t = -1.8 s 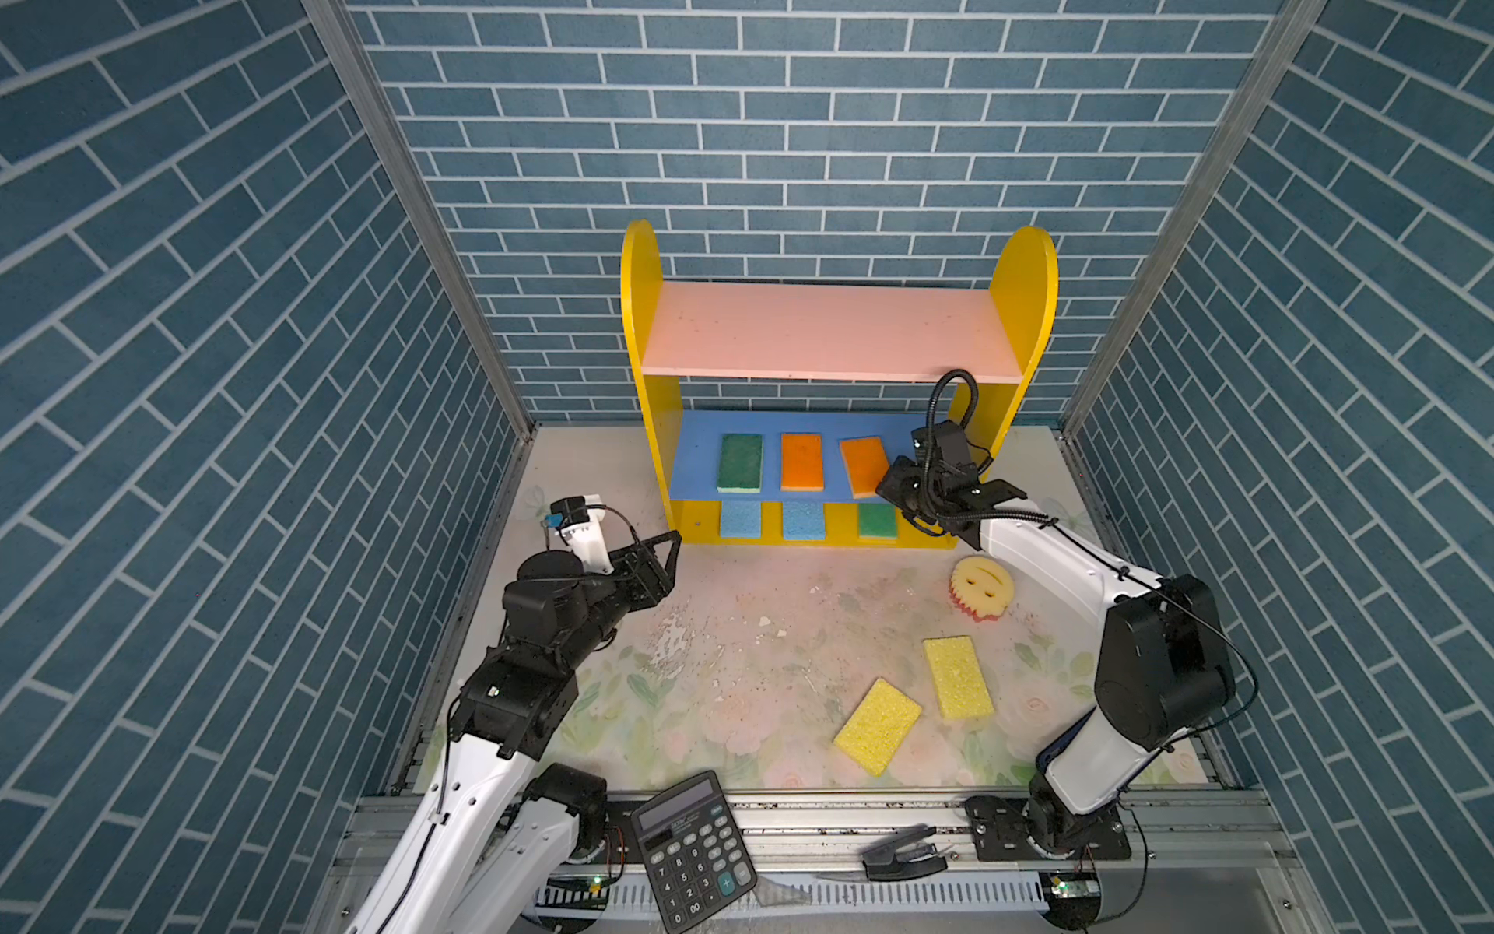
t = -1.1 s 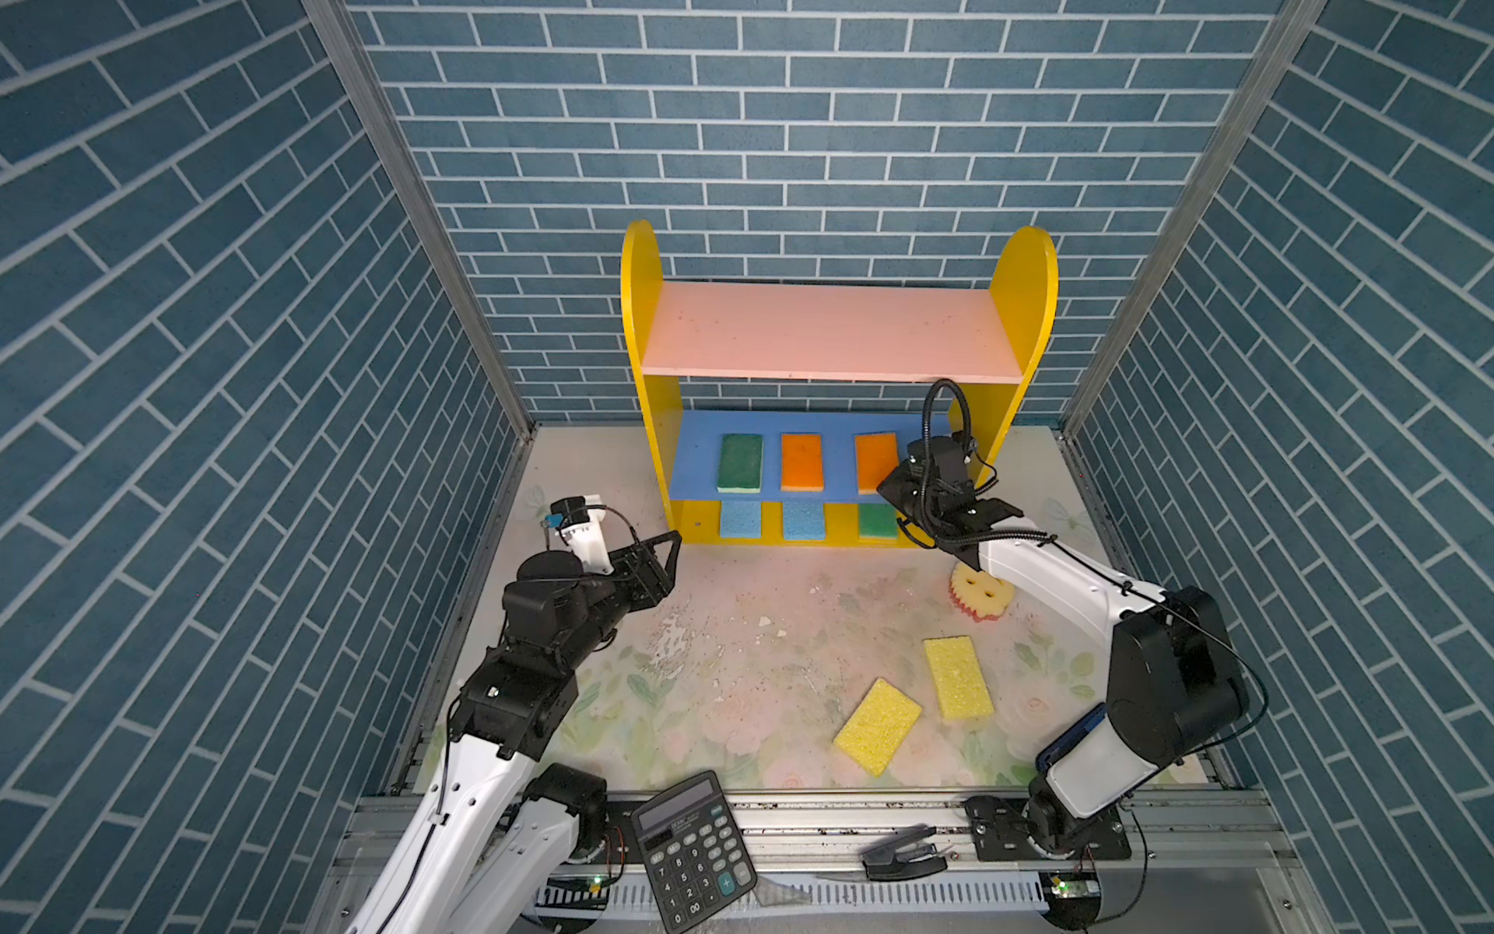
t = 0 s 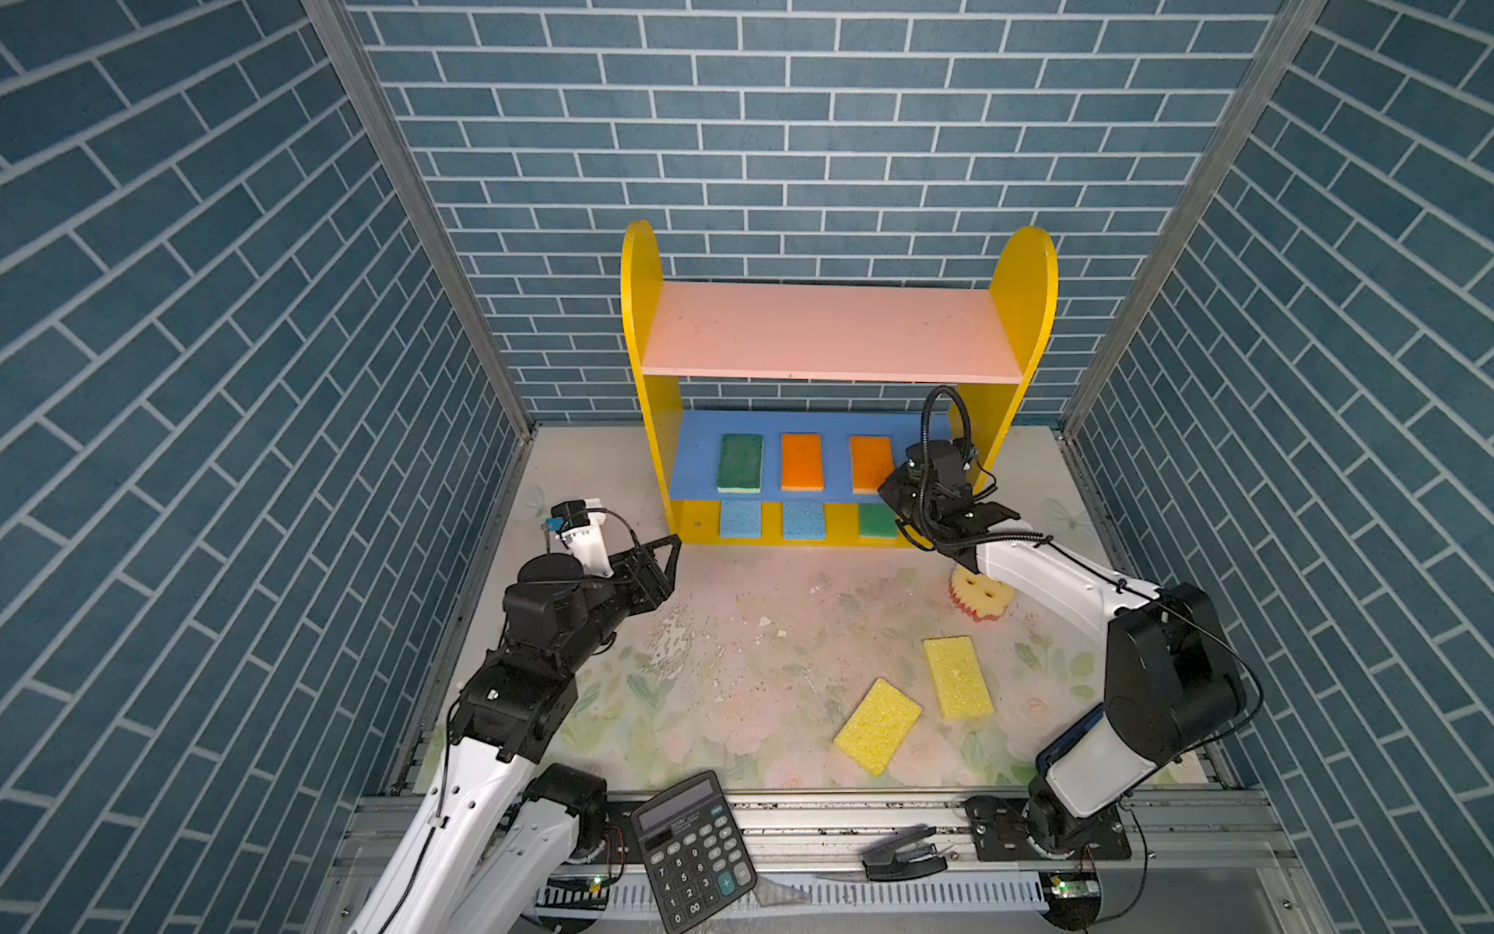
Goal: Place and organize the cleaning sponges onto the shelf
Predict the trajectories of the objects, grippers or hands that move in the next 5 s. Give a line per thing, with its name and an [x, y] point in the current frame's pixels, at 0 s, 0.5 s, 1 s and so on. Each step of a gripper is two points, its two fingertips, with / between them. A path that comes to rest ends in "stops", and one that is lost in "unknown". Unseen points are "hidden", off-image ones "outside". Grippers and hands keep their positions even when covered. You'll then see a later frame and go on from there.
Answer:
yellow rectangular sponge: [878, 726] [878, 726] [878, 726] [878, 726] [878, 726] [879, 728] [861, 692] [815, 600] [776, 546] [752, 528] [734, 494]
robot's left gripper: [649, 549]/[679, 540] [650, 549]/[680, 540] [669, 555]/[698, 549] [771, 637]/[801, 651] [845, 675]/[872, 698] [866, 694]/[884, 713] [877, 688]/[878, 688] [810, 559]/[811, 560] [746, 517]/[747, 517] [729, 511]/[730, 511] [695, 508]/[730, 509]
robot's right gripper: [890, 479]/[897, 486] [892, 474]/[901, 483] [905, 479]/[918, 492] [942, 534]/[963, 549] [958, 549]/[981, 567] [960, 541]/[980, 560] [955, 535]/[974, 552] [878, 523]/[900, 531] [799, 519]/[817, 516] [754, 550]/[766, 546] [751, 525]/[751, 525]

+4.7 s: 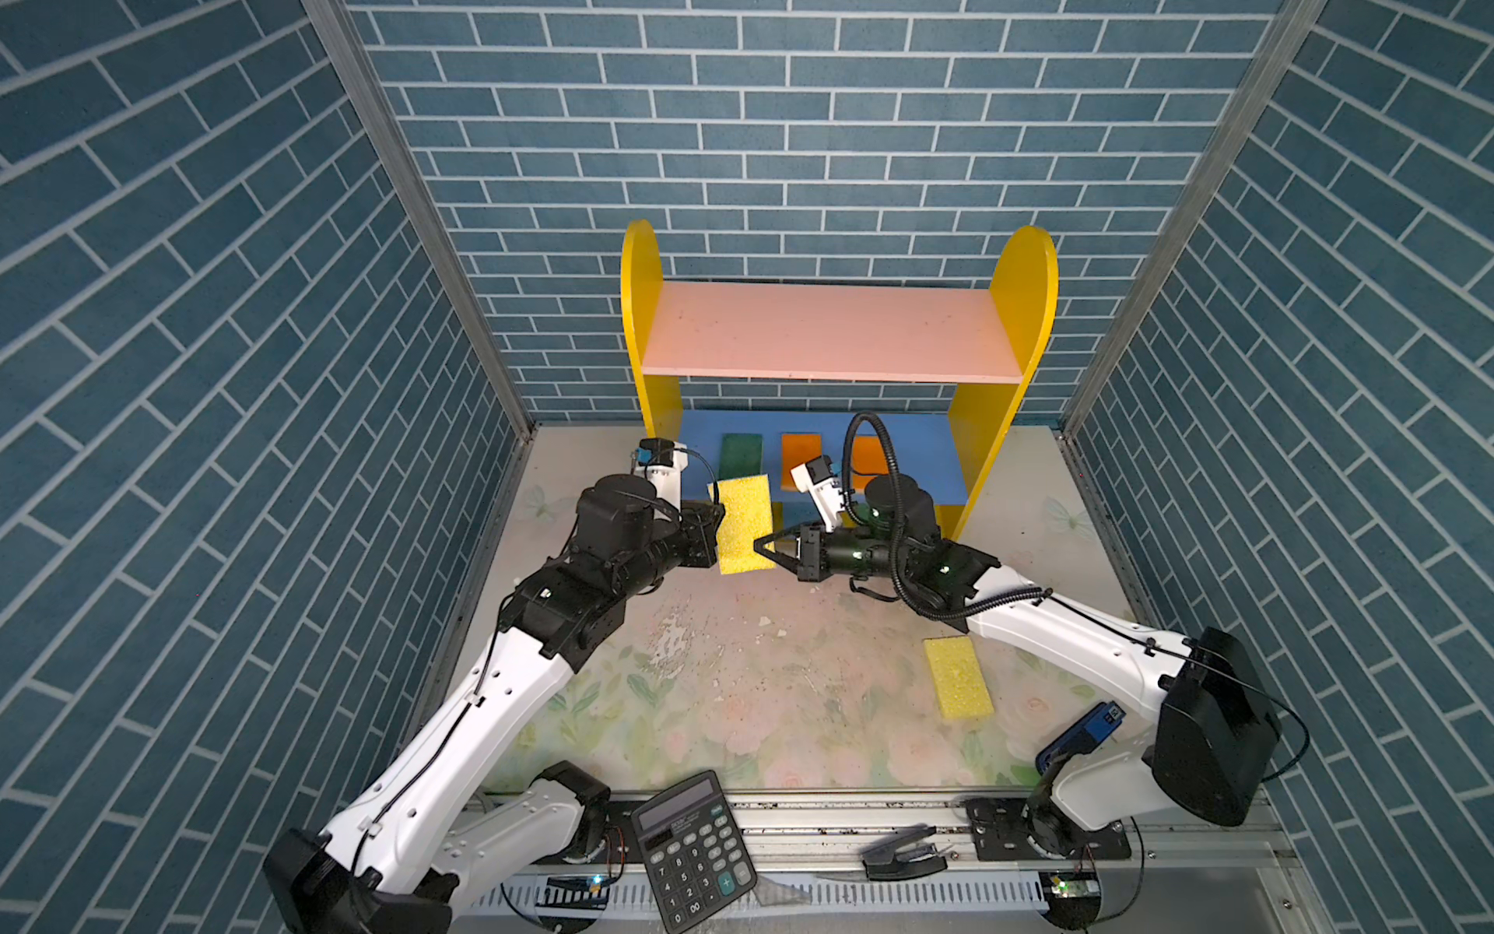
yellow rectangular sponge: [745, 523] [727, 474] [710, 426] [705, 361] [727, 311] [733, 300] [721, 318] [728, 334] [742, 329] [745, 329] [756, 329]
robot's left gripper: [718, 509]/[723, 509] [685, 510]/[728, 512] [704, 489]/[725, 492] [693, 415]/[722, 420] [650, 381]/[691, 385] [626, 406]/[668, 406] [633, 410]/[673, 408] [651, 382]/[689, 379] [671, 378]/[703, 376] [690, 378]/[716, 374] [702, 351]/[723, 348]
robot's right gripper: [757, 544]/[758, 544] [750, 520]/[751, 520] [723, 466]/[724, 465] [717, 391]/[718, 391] [736, 334]/[736, 333] [736, 328]/[736, 328] [724, 350]/[725, 350] [734, 360]/[735, 360] [740, 344]/[749, 349] [733, 335]/[752, 346] [745, 330]/[770, 341]

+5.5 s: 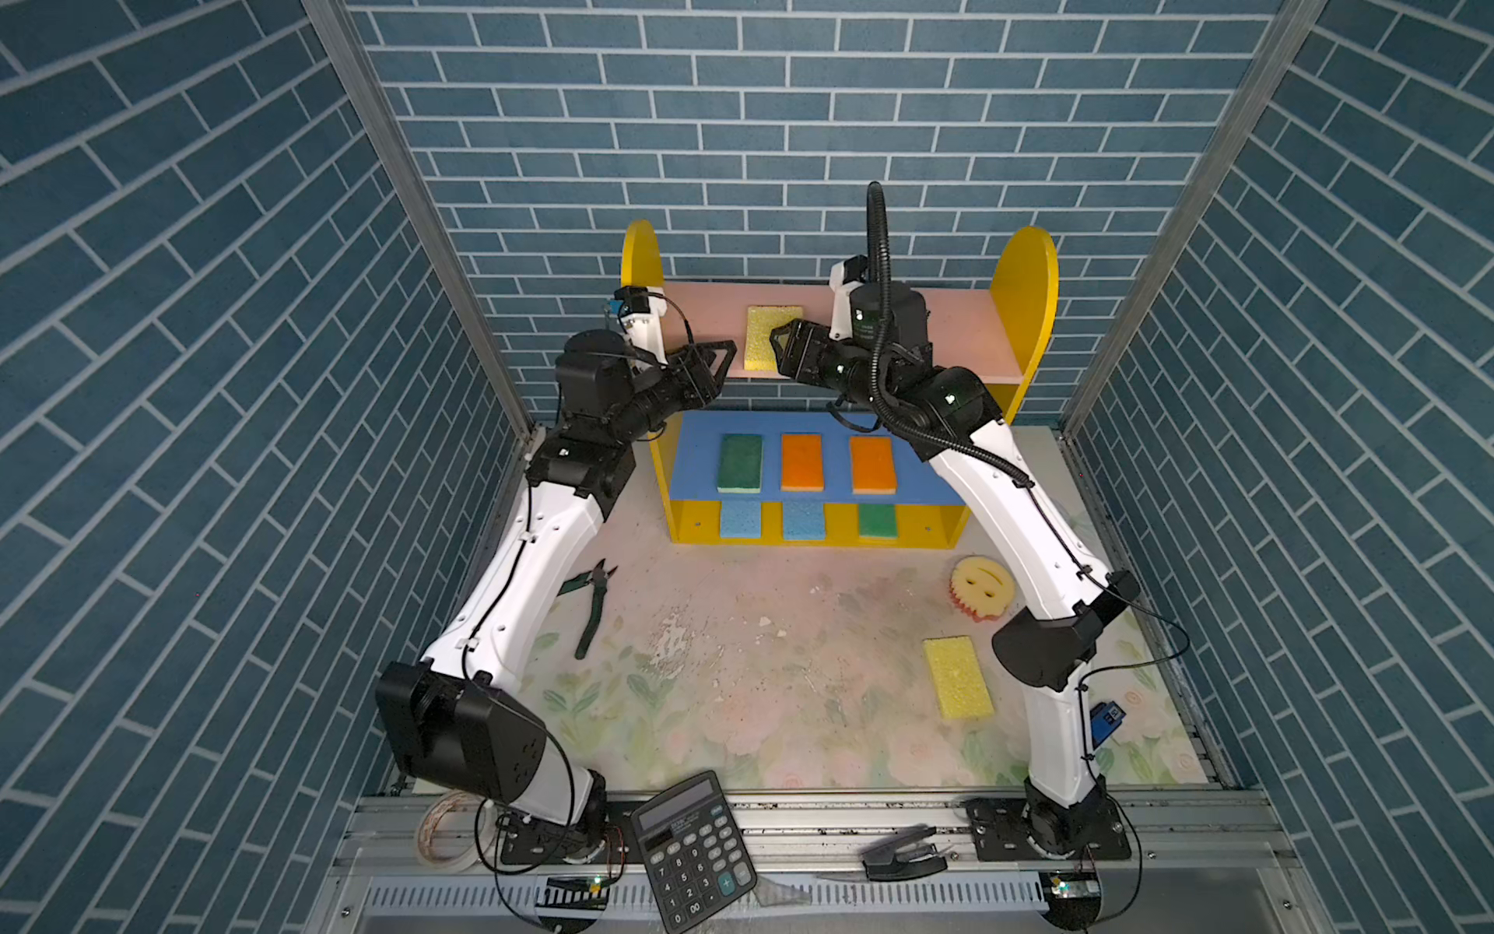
yellow rectangular sponge: [773, 339] [773, 339] [747, 336] [735, 341] [728, 341] stops
robot's left gripper: [713, 350]/[732, 345] [721, 352]/[738, 347] [713, 348]/[731, 344] [691, 348]/[711, 345] [692, 381]/[709, 379] [712, 374]/[713, 374] [721, 372]/[722, 372] [726, 357]/[726, 357] [727, 356]/[728, 356] [730, 360]/[730, 360] [616, 377]/[645, 382]
robot's right gripper: [774, 335]/[812, 343] [786, 338]/[813, 340] [758, 340]/[773, 343] [744, 333]/[760, 337] [737, 328]/[753, 332] [734, 326]/[750, 330] [732, 326]/[748, 330] [725, 322]/[749, 329] [745, 328]/[769, 335] [793, 348]/[818, 356] [837, 425]/[863, 426]

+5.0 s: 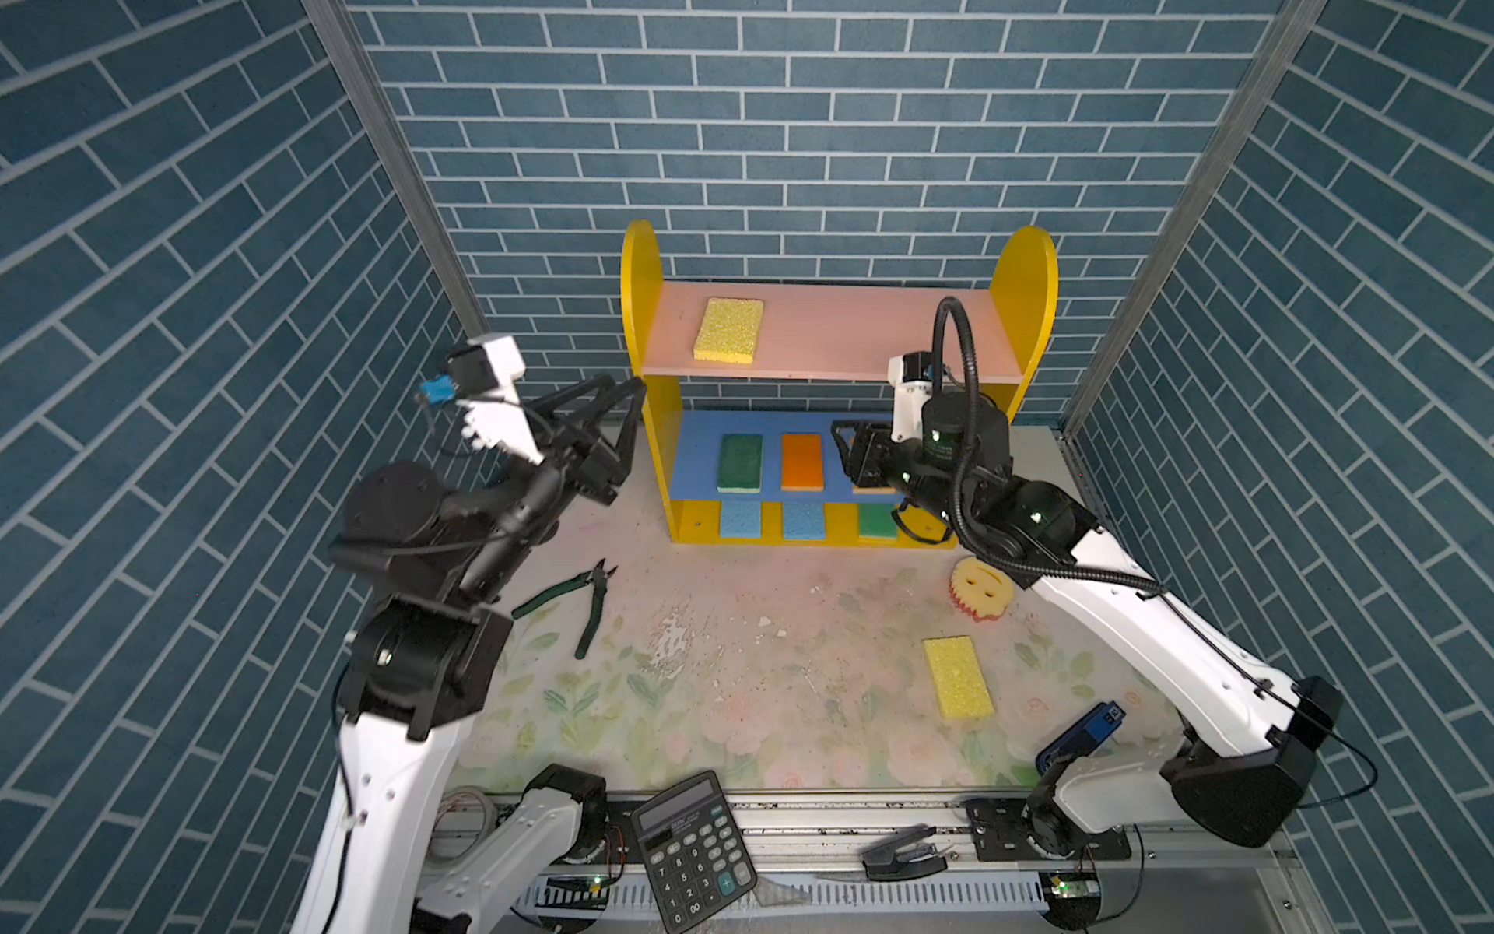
robot's left gripper: [616, 377]/[645, 382] [631, 485]/[667, 485] [647, 474]/[684, 474] [645, 488]/[685, 490] [647, 489]/[686, 489] [650, 486]/[689, 485] [651, 483]/[689, 481] [654, 483]/[691, 481] [654, 483]/[692, 481] [660, 488]/[695, 486] [715, 525]/[743, 522]
robot's right gripper: [837, 425]/[863, 426] [931, 575]/[961, 576] [827, 448]/[836, 447] [741, 379]/[778, 359] [752, 357]/[788, 341] [750, 356]/[786, 339] [746, 356]/[781, 339] [749, 349]/[786, 334] [751, 353]/[787, 338] [827, 427]/[864, 413] [959, 641]/[1006, 643]

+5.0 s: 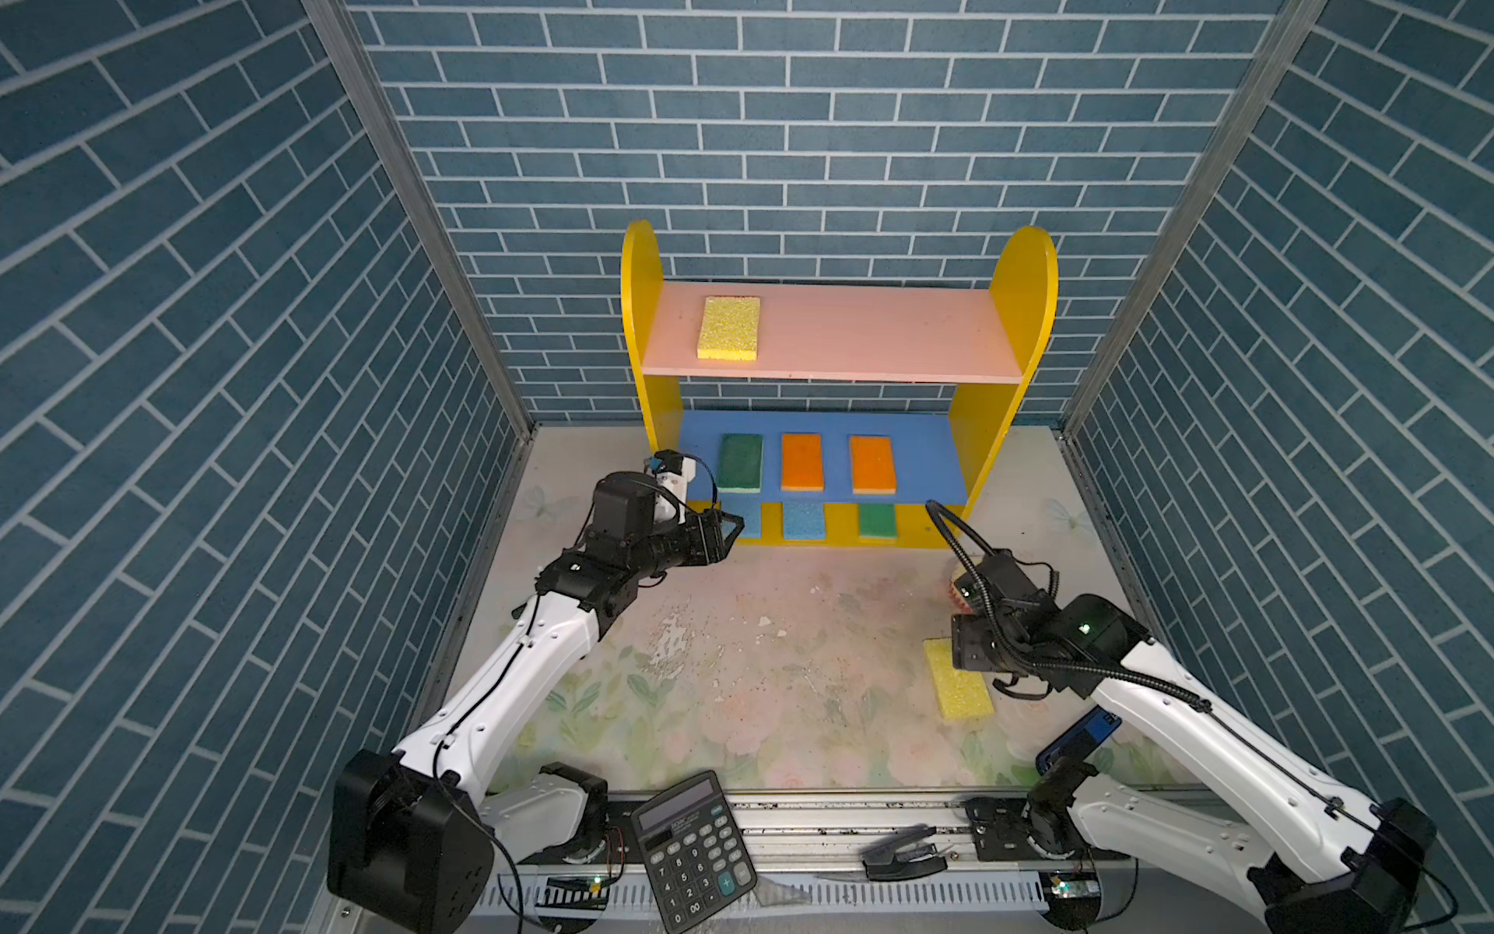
yellow rectangular sponge: [957, 677] [957, 677] [924, 651] [863, 584] [819, 514] [809, 418] [811, 326] [844, 320] [839, 323] [833, 329] [822, 336]
robot's left gripper: [715, 525]/[743, 522] [735, 523]/[763, 521] [742, 526]/[768, 522] [740, 526]/[766, 522] [737, 522]/[765, 519] [763, 486]/[785, 488] [756, 484]/[779, 490] [750, 493]/[774, 498] [757, 421]/[777, 424] [771, 368]/[793, 367] [766, 341]/[791, 340]
robot's right gripper: [959, 641]/[1006, 643] [956, 675]/[994, 690] [937, 661]/[943, 665] [864, 602]/[864, 602] [845, 523]/[846, 523] [835, 423]/[835, 423] [834, 331]/[834, 331] [863, 334]/[863, 334] [856, 336]/[857, 336] [853, 338]/[854, 338] [840, 340]/[851, 342]

